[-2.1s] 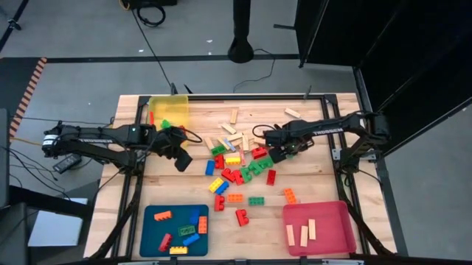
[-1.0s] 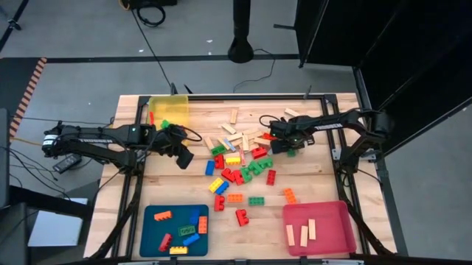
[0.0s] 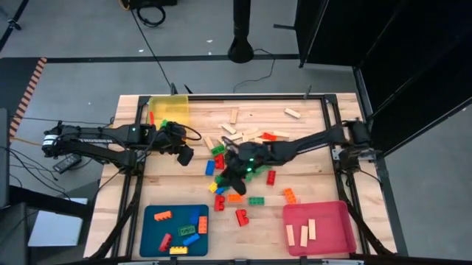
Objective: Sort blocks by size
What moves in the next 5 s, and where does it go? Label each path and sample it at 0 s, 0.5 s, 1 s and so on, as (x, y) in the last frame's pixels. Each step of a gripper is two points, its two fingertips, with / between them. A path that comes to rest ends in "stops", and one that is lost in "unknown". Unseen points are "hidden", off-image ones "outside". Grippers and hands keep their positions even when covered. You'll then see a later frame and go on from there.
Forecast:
green toy brick: (221, 181) (193, 211) (192, 221) (201, 225) stops
green toy brick: (256, 201) (256, 201) (256, 201) (256, 201) (256, 201) hidden hidden (204, 191) (188, 216) (200, 213) (200, 213)
blue toy brick: (194, 216) hidden hidden (191, 216) (191, 216) (191, 216) (191, 216) (191, 216) hidden (184, 219) (184, 219)
robot's right gripper: (217, 187)/(217, 181) (189, 218)/(187, 212) (187, 221)/(183, 209) (242, 201)/(241, 189) (252, 205)/(251, 191) (255, 207)/(256, 195) (249, 196)/(250, 189) (202, 196)/(201, 188) (187, 223)/(184, 216) (192, 218)/(186, 204) (256, 189)/(253, 178)

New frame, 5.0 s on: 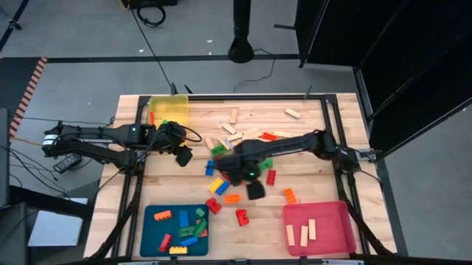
red toy brick: (271, 177) (272, 177) (272, 177) (274, 177) (253, 179) (227, 182) (201, 184) (184, 215) (190, 216) stops
robot's left gripper: (185, 141)/(192, 149) (185, 141)/(192, 149) (186, 140)/(193, 149) (187, 139)/(194, 148) (173, 117)/(180, 124) (153, 115)/(161, 121) stops
robot's right gripper: (256, 189)/(253, 178) (268, 177)/(278, 172) (267, 177)/(277, 174) (270, 180)/(277, 178) (267, 176)/(273, 173) (258, 202)/(262, 197) (196, 192)/(196, 184) (184, 222)/(181, 215) (189, 207)/(187, 197) (233, 175)/(235, 165) (226, 176)/(228, 167)

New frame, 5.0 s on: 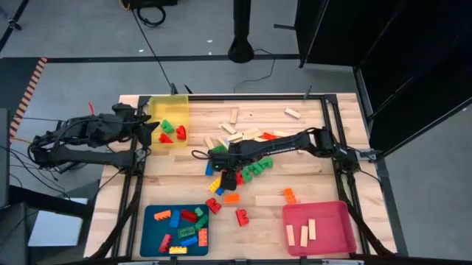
red letter block: hidden (228, 173) (227, 172) (211, 152) (186, 120) (180, 118) (170, 132) (176, 132) stops
robot's right gripper: (226, 176)/(228, 167) (227, 179)/(230, 168) (228, 173)/(229, 169) (209, 166)/(210, 163) (187, 119)/(189, 116) (180, 115)/(182, 113) (169, 127)/(173, 122) (188, 144)/(188, 137) (213, 162)/(208, 153) (218, 154)/(214, 145) (214, 152)/(211, 143)

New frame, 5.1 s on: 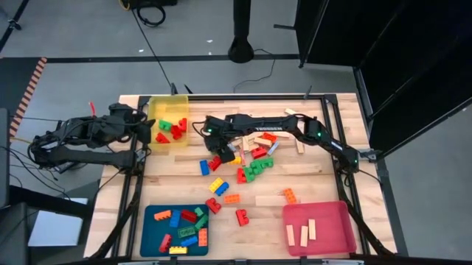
green letter block: hidden hidden (192, 135) (183, 126) (173, 119) (173, 130) (173, 141) stops
red letter block: (215, 163) (215, 163) (215, 163) (215, 163) (215, 163) (215, 163) hidden hidden hidden hidden (171, 130)
robot's right gripper: (216, 153)/(213, 143) (221, 153)/(219, 146) (215, 149)/(214, 143) (178, 128)/(179, 121) (174, 118)/(177, 113) (170, 131)/(175, 120) (194, 148)/(191, 134) (213, 175)/(206, 164) (218, 164)/(214, 157) (206, 158)/(206, 157) (170, 135)/(170, 134)

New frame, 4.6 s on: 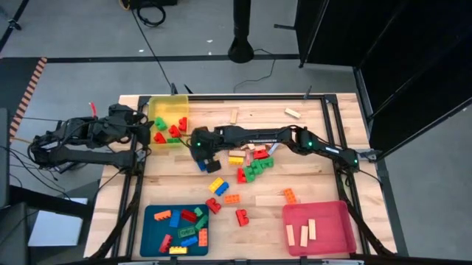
red letter block: hidden (171, 130) (170, 129) (168, 128) (169, 125) (174, 112) (175, 106) stops
robot's left gripper: (145, 116)/(154, 122) (145, 115)/(154, 121) (144, 115)/(154, 121) (144, 115)/(154, 121) (151, 114)/(161, 119) (162, 119)/(173, 124) (166, 125)/(175, 131) (174, 130)/(182, 135) stops
robot's right gripper: (198, 154)/(198, 153) (166, 128)/(167, 127) (167, 125)/(170, 119) (168, 122)/(173, 113) (166, 120)/(171, 112) (167, 115)/(173, 107) (179, 108)/(184, 99) (215, 128)/(220, 121) (222, 141)/(226, 133) (226, 149)/(231, 139) (229, 145)/(231, 141)

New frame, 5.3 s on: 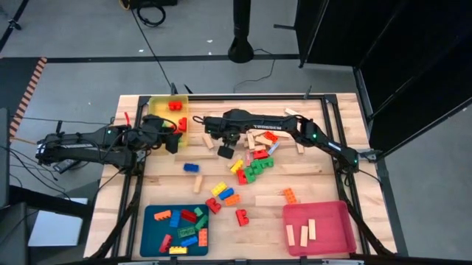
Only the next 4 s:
plain wooden plank: (198, 184) (184, 193) stops
robot's right gripper: (230, 141)/(231, 141) (236, 147)/(236, 139) (231, 153)/(228, 140) (233, 152)/(232, 147) (232, 144)/(231, 139) (249, 135)/(249, 129) (280, 169)/(280, 162) (318, 228)/(322, 221) (309, 231)/(313, 226)

